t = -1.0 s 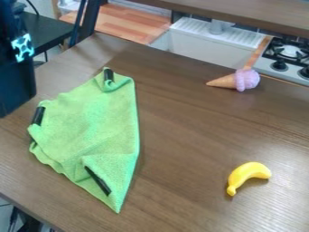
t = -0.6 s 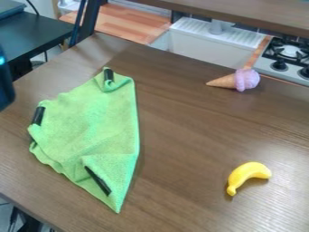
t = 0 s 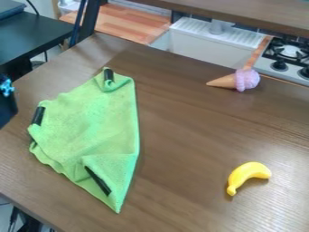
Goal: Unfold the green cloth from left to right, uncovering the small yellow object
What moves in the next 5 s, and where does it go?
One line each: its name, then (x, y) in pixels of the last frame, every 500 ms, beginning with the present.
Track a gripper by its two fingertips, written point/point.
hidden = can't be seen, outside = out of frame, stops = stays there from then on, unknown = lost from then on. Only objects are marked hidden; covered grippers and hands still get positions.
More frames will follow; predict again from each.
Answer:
green cloth with black taped corners: (90, 136) (90, 136) (90, 136) (90, 136) (90, 136) (90, 136) (89, 136) (91, 136) (98, 139) (99, 139) (101, 138)
black robot gripper: (0, 129)/(0, 131) (20, 119)/(1, 124) (28, 116)/(3, 121) (37, 114)/(6, 118) (42, 114)/(11, 117) (42, 118)/(21, 120) (41, 122)/(31, 123) (45, 122)/(41, 123) (62, 107)/(56, 108) (92, 98)/(87, 99) (136, 88)/(131, 89)

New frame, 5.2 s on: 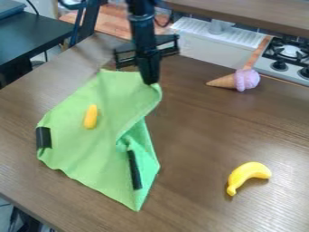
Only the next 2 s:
green cloth with black taped corners: (101, 137) (119, 136) (137, 135) (139, 136) (140, 137)
black robot gripper: (154, 83)/(148, 84) (186, 81)/(180, 81) (218, 78)/(212, 78) (227, 74)/(209, 78) (229, 61)/(191, 69)

